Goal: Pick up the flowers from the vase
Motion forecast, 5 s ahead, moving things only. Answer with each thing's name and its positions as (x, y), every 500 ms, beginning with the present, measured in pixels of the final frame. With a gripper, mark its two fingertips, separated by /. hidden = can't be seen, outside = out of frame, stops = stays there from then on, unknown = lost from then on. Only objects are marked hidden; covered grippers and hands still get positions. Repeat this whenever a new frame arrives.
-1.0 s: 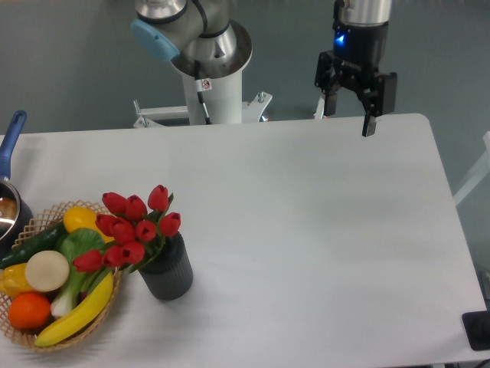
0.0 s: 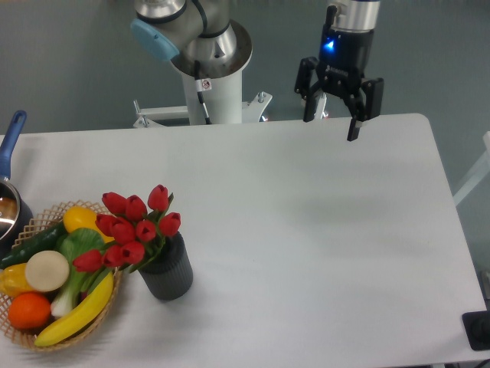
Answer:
gripper: (354, 138)/(315, 120) (318, 150)/(274, 132) (264, 173)/(223, 148) (221, 202)/(187, 174) (203, 228)/(171, 195) (185, 241)/(156, 206) (171, 256)/(141, 219) (161, 259)/(133, 221) (153, 262)/(126, 223) (146, 261)/(124, 228) (142, 255)/(129, 235)

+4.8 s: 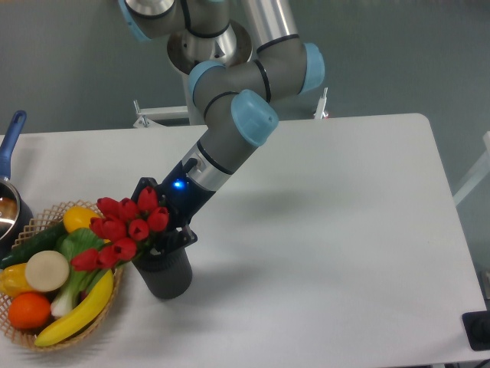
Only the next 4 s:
red tulip bouquet: (129, 234) (132, 231) (135, 217) (135, 205) (136, 192) (149, 181) (168, 173) (187, 164) (198, 159)
gripper: (144, 258)/(127, 232) (144, 254)/(130, 235) (148, 241)/(131, 221) (139, 231)/(122, 209) (135, 224)/(115, 200) (149, 209)/(126, 185) (178, 196)/(152, 171) (195, 201)/(168, 176) (202, 201)/(175, 177)

